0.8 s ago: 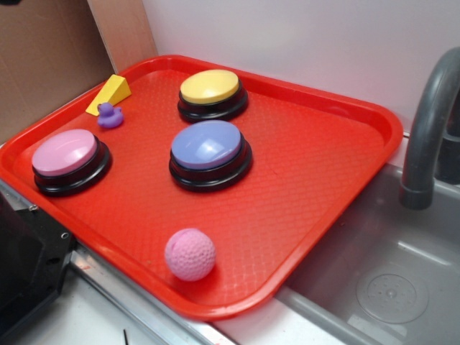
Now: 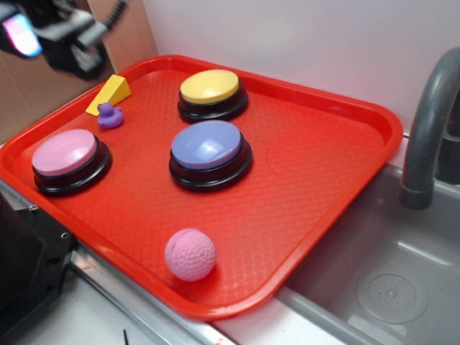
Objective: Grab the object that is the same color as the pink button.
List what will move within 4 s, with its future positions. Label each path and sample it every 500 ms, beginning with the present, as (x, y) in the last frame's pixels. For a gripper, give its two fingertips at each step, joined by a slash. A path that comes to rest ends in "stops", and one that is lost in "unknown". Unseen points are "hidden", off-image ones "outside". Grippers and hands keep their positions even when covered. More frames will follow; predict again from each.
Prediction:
pink dimpled ball: (190, 254) (190, 254) (190, 255) (189, 256) (185, 249) (169, 222) (118, 144) (87, 107) (56, 70)
robot's right gripper: (44, 62)/(88, 78) (98, 147)/(152, 174) (138, 224)/(183, 257) (176, 252)/(217, 288) (184, 266)/(219, 299) (178, 234)/(202, 260) (102, 127)/(119, 143) (71, 64)/(89, 74) (54, 65)/(73, 71)

